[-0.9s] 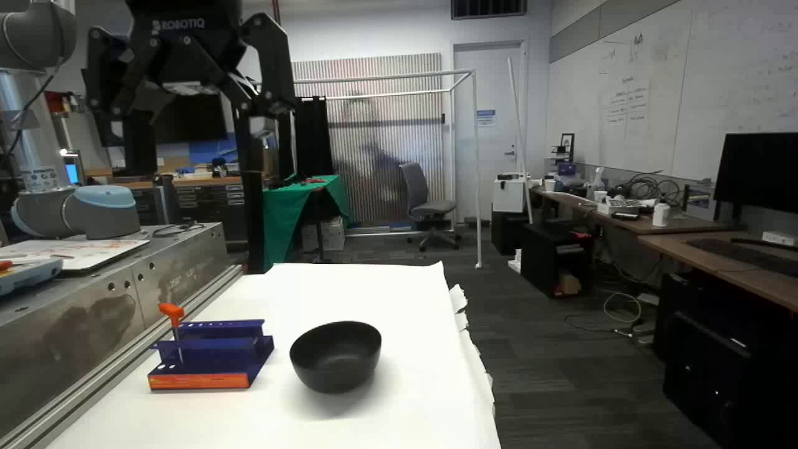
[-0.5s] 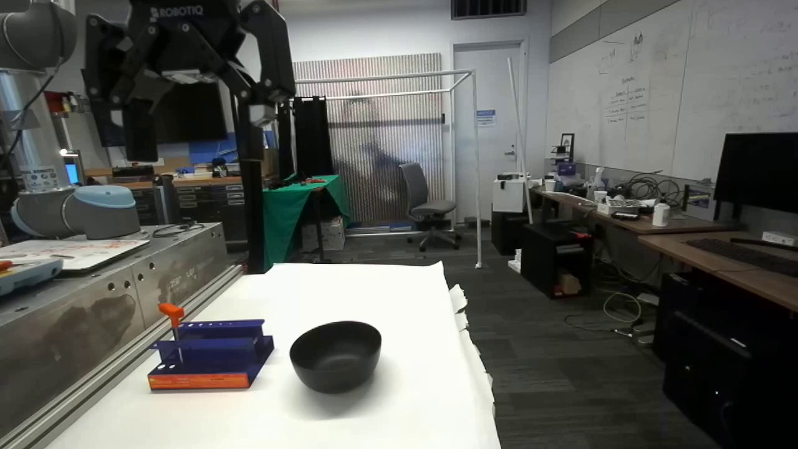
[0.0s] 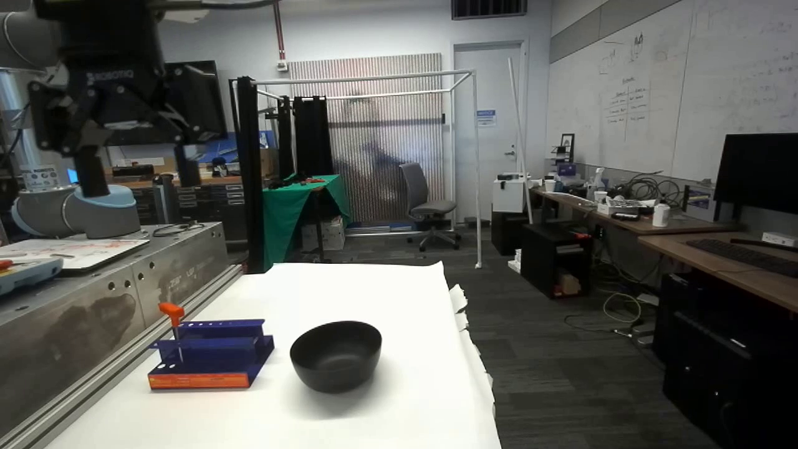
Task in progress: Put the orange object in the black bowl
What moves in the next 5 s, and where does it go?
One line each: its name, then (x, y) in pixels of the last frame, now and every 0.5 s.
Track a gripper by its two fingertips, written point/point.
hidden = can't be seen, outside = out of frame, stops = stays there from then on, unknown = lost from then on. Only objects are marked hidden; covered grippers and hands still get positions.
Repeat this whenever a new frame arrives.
orange T-handle hex key: (175, 323) (175, 323) (175, 323) (175, 323) (175, 324) (175, 325) (173, 324) (162, 311) (185, 252) (231, 214) (294, 239)
gripper: (191, 188)/(103, 198) (139, 236)/(59, 253) (173, 259)/(108, 276) (173, 273)/(113, 292) (179, 295)/(123, 316) (187, 306)/(145, 325) (183, 312)/(170, 317) (170, 296)/(158, 302) (157, 219)/(145, 224) (236, 198)/(227, 204) (298, 224)/(291, 229)

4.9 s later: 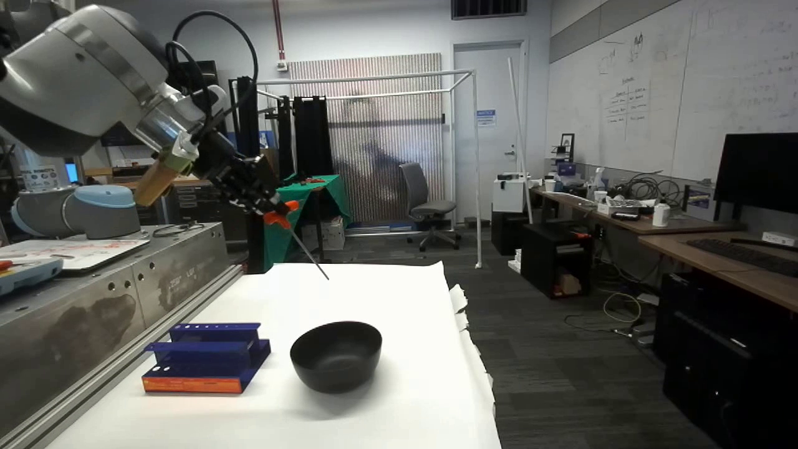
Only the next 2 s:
orange T-handle hex key: (287, 224) (315, 280) (319, 300) (322, 318) (324, 332)
gripper: (287, 213)/(281, 218) (314, 269)/(308, 273) (323, 303)/(316, 306) (327, 305)/(310, 313) (303, 306)/(269, 314)

